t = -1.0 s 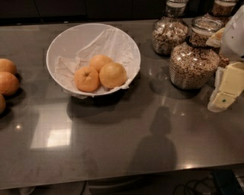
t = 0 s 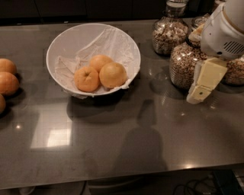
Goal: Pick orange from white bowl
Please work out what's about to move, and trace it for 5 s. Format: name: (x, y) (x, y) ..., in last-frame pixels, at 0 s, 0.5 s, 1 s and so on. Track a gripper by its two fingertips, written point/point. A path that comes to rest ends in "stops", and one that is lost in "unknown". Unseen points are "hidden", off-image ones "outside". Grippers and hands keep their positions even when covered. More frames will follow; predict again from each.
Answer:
robot gripper: (193, 101)/(189, 37) (185, 100)/(182, 37) (164, 96)/(163, 35) (149, 90)/(146, 32) (141, 88)/(137, 29) (131, 86)/(132, 30) (129, 86)/(131, 30) (120, 82)/(124, 36) (115, 76)/(120, 43) (111, 80)/(116, 47) (107, 85)/(112, 52)

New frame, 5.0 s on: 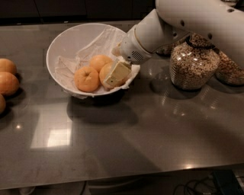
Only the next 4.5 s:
orange: (113, 75) (113, 75) (113, 75) (113, 75) (113, 75) (113, 75) (114, 74) (115, 69) (119, 56) (119, 49)
robot gripper: (107, 85)/(112, 52) (106, 86)/(112, 55) (106, 88)/(112, 58) (107, 88)/(113, 61) (108, 88)/(114, 63) (109, 89)/(115, 65) (110, 88)/(116, 64) (112, 84)/(118, 58) (116, 72)/(122, 44) (117, 67)/(123, 37)

